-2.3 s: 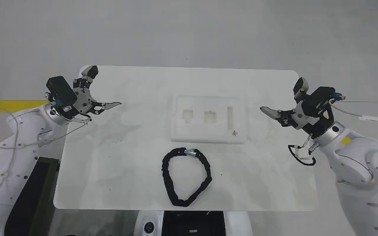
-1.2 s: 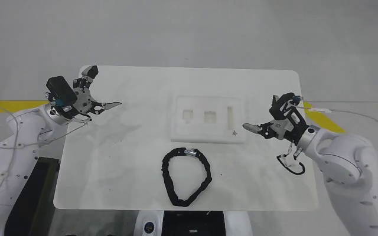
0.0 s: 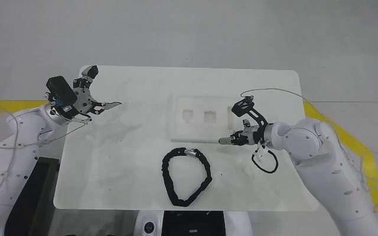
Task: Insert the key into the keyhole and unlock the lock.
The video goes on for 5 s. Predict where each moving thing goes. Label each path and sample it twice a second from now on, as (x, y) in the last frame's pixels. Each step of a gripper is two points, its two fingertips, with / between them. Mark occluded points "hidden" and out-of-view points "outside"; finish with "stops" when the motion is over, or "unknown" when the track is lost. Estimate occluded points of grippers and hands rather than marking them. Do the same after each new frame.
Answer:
small metal key: (234, 133) (234, 133) (234, 133) (234, 133) (234, 133) (236, 130) (242, 127) (241, 124) (239, 127) stops
robot's left gripper: (96, 66)/(122, 105) (96, 66)/(122, 105) (95, 66)/(122, 105) (96, 66)/(122, 105) (96, 66)/(122, 105) (95, 66)/(122, 105) (95, 66)/(122, 105) (95, 66)/(122, 105) (95, 66)/(122, 105) (95, 66)/(122, 105) (133, 83)/(146, 127)
robot's right gripper: (218, 143)/(241, 126) (218, 142)/(242, 128) (216, 144)/(242, 131) (223, 137)/(238, 131) (230, 135)/(235, 133) (235, 131)/(236, 131) (244, 127)/(244, 127) (244, 124)/(245, 123) (238, 132)/(239, 132) (242, 131)/(242, 131) (242, 131)/(242, 131)

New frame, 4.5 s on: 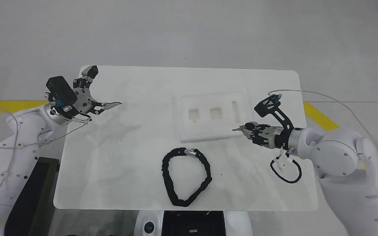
robot's left gripper: (95, 66)/(122, 105) (133, 83)/(146, 127) (178, 121)/(172, 162) (186, 128)/(176, 167) (186, 128)/(176, 167) (193, 145)/(178, 182) (196, 145)/(180, 179) (190, 140)/(178, 174) (189, 141)/(178, 172) (189, 146)/(182, 164) (189, 145)/(184, 161)

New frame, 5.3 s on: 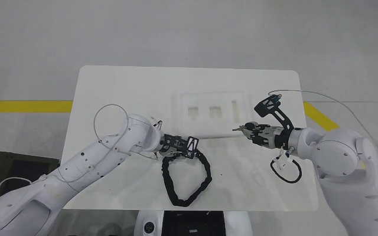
small metal key: (239, 129) (239, 129) (239, 129) (235, 131) (228, 135) (222, 138) (214, 146) stops
black chain lock: (186, 176) (187, 176) (187, 176) (187, 175) (187, 174) (187, 172) (187, 168) (183, 164) (183, 164) (181, 162) (179, 160)
robot's left gripper: (188, 146)/(184, 159) (188, 151)/(187, 152) (191, 152)/(191, 153) (185, 152)/(185, 153) (187, 152)/(187, 153) (186, 151)/(186, 152) (185, 147)/(185, 148) (180, 146)/(180, 147) (180, 146)/(180, 147) (182, 146)/(181, 147) (174, 145)/(174, 146)
robot's right gripper: (242, 131)/(242, 131) (242, 131)/(242, 131) (242, 131)/(242, 131) (239, 131)/(239, 131) (235, 134)/(235, 134) (227, 139)/(227, 139) (218, 148)/(218, 147) stops

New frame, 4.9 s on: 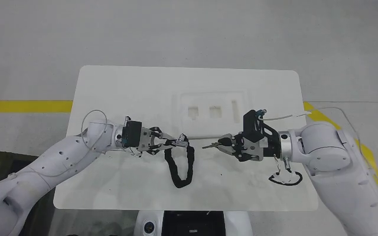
small metal key: (211, 146) (211, 146) (211, 146) (198, 154) (187, 155) (185, 149) (185, 149) (184, 149) (183, 152) (185, 155) (190, 154)
robot's left gripper: (177, 143)/(176, 144) (163, 148)/(163, 149) (166, 148)/(166, 149) stops
robot's right gripper: (216, 147)/(216, 147) (216, 147)/(216, 147) (216, 147)/(216, 147) (204, 155)/(204, 155) (192, 156)/(192, 155) (189, 151)/(189, 150) (189, 149)/(189, 149) (189, 151)/(189, 151) (187, 155)/(187, 154) (191, 159)/(191, 159) (197, 157)/(197, 157)

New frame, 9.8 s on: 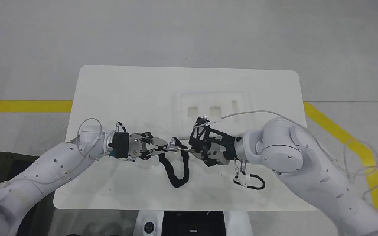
small metal key: (187, 150) (188, 148) (187, 147) (187, 147) (189, 146) (191, 148) (196, 152) (199, 150) (202, 150) (195, 154) (197, 150)
robot's right gripper: (192, 154)/(193, 154) (194, 152)/(194, 152) (192, 152)/(192, 151) (195, 151)/(195, 150) (195, 152)/(195, 151) (200, 155)/(200, 155) (203, 156)/(203, 156) (209, 152)/(209, 151) (210, 159)/(210, 158) (204, 158)/(204, 158) (204, 153)/(204, 153)

